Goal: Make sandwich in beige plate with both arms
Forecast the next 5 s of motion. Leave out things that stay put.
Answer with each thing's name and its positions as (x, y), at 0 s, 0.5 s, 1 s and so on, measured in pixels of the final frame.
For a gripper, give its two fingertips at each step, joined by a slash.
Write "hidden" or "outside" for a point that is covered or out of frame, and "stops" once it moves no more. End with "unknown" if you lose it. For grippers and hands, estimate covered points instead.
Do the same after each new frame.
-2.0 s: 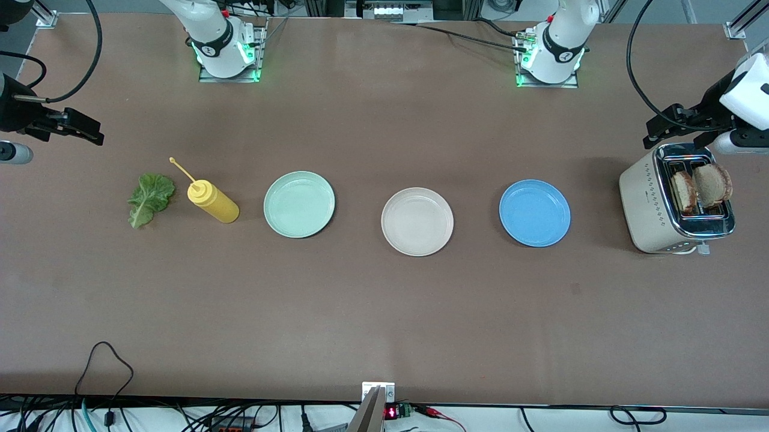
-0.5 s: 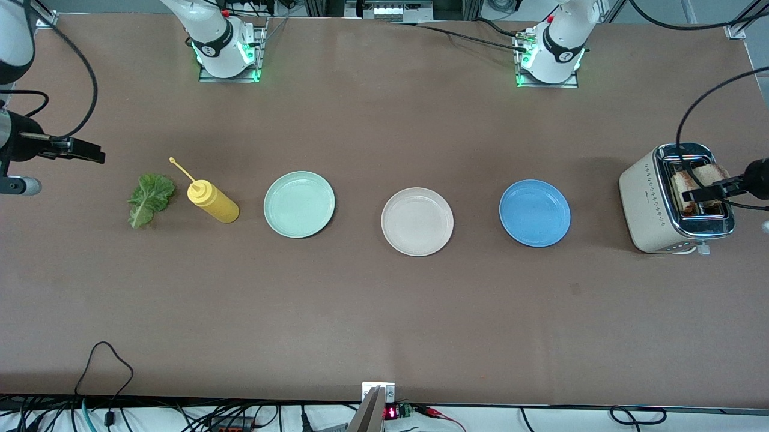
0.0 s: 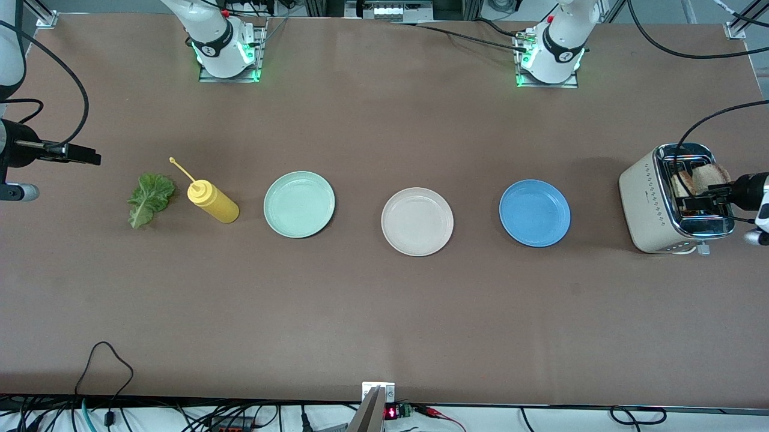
bread slice: (684, 193) (684, 193) (687, 193) (691, 192) (719, 174) (630, 165) (549, 178) (480, 199) (437, 216) (416, 210) (408, 206)
robot's left gripper: (682, 197)/(713, 185) (670, 185)/(696, 175) (677, 180)/(685, 177) (696, 178)/(698, 178) (737, 151)/(739, 151) (654, 140)/(656, 141) (557, 157)/(560, 158) (486, 179)/(487, 180) (442, 198)/(443, 199) (418, 189)/(420, 190) (411, 187)/(413, 188)
robot's right gripper: (54, 157)/(97, 160) (48, 154)/(90, 153) (49, 155)/(91, 151) (55, 157)/(95, 152) (55, 158)/(95, 152) (56, 158)/(96, 152) (68, 153)/(110, 158) (71, 149)/(112, 158) (73, 148)/(114, 158) (80, 146)/(119, 159) (72, 164)/(113, 169)

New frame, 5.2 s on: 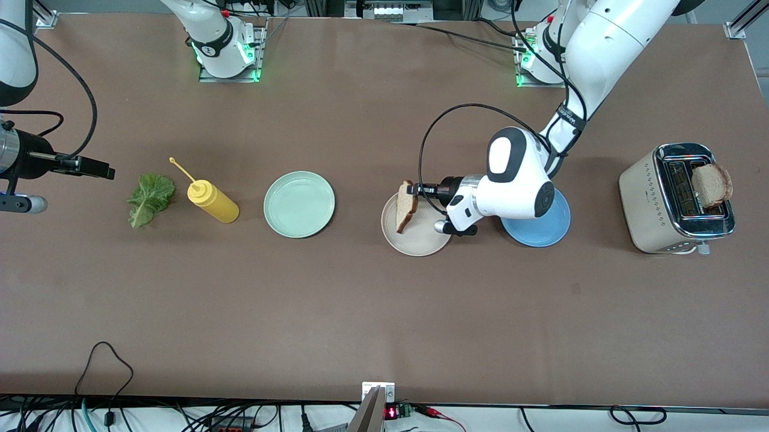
bread slice: (406, 206) (407, 212) (410, 218) (410, 216) (410, 213) (410, 215) (411, 217) (415, 218) stops
robot's left gripper: (407, 188)/(408, 188) (410, 191)/(412, 191) (415, 202)/(417, 202) (415, 201)/(416, 201) (413, 194)/(414, 194) (415, 195)/(417, 195) (422, 201)/(425, 201) (427, 207)/(439, 206) (444, 206)/(464, 206) (502, 208)/(528, 211) (587, 230)/(626, 236)
robot's right gripper: (69, 170)/(111, 175) (69, 175)/(111, 180) (68, 175)/(110, 180) (68, 175)/(109, 180) (68, 175)/(110, 179) (70, 174)/(111, 178) (70, 173)/(112, 178) (70, 173)/(112, 178) (73, 174)/(113, 178) (59, 171)/(92, 164) (67, 167)/(98, 155)

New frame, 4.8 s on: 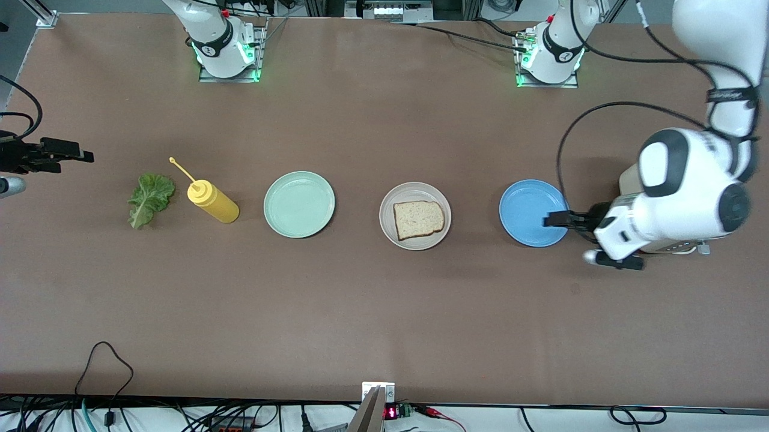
robot's left gripper: (548, 221)/(580, 226) (620, 219)/(665, 225) (657, 171)/(709, 171) (651, 167)/(701, 165) stops
robot's right gripper: (61, 168)/(91, 158) (81, 167)/(110, 151) (108, 178)/(128, 152) (131, 189)/(144, 158) (152, 201)/(162, 170) (173, 205)/(181, 174) (180, 211)/(187, 180) (189, 212)/(196, 182) (199, 217)/(205, 186) (205, 220)/(212, 189) (215, 224)/(221, 193)

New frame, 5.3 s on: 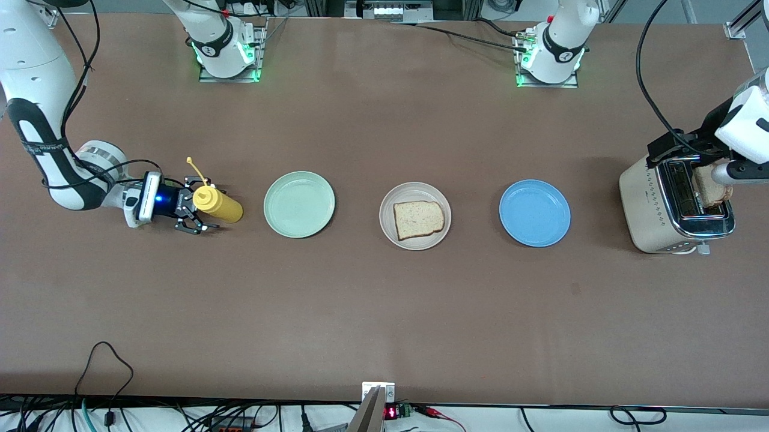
yellow mustard bottle: (217, 203) (216, 208) (215, 216) (220, 229) (249, 241) (293, 237) (307, 230) (319, 223) (333, 210) (349, 199) (357, 195)
robot's right gripper: (219, 225)/(225, 194) (223, 221)/(227, 201) (222, 229)/(226, 210) (225, 242)/(230, 223) (246, 255)/(254, 235) (289, 249)/(299, 230) (298, 242)/(307, 223) (306, 232)/(316, 215) (315, 217)/(326, 200) (336, 204)/(347, 189) (346, 202)/(357, 188)

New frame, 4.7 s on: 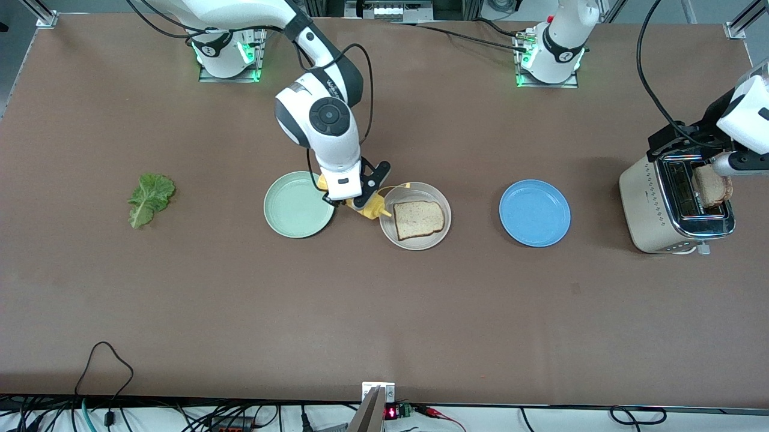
yellow mustard bottle: (353, 197) (361, 194) (363, 192) (358, 189) (328, 208) (287, 224) (204, 227) (181, 219) (182, 213) (186, 212) (192, 207)
robot's right gripper: (341, 203)/(353, 188) (349, 203)/(360, 189) (351, 201)/(361, 187) (354, 194)/(363, 180) (323, 213)/(334, 197) (265, 227)/(275, 208) (199, 232)/(205, 211) (185, 226)/(187, 205) (191, 222)/(192, 201) (195, 222)/(196, 202) (201, 220)/(201, 201)

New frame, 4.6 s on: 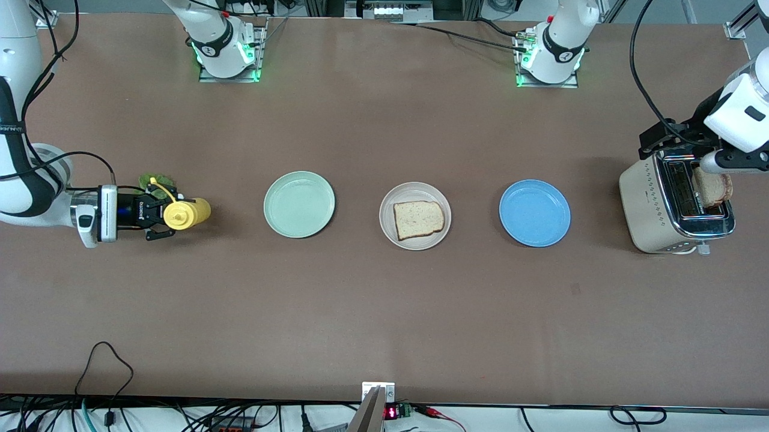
yellow mustard bottle: (186, 212) (194, 206) (201, 199) (208, 195) (214, 192) (215, 192) (210, 191) (209, 191) (206, 189) stops
robot's right gripper: (195, 222)/(196, 202) (202, 219)/(203, 201) (208, 209)/(210, 191) (219, 203)/(221, 186) (220, 202)/(222, 186) (220, 203)/(223, 186) (215, 202)/(218, 186) (215, 202)/(218, 186) (214, 205)/(218, 182) stops

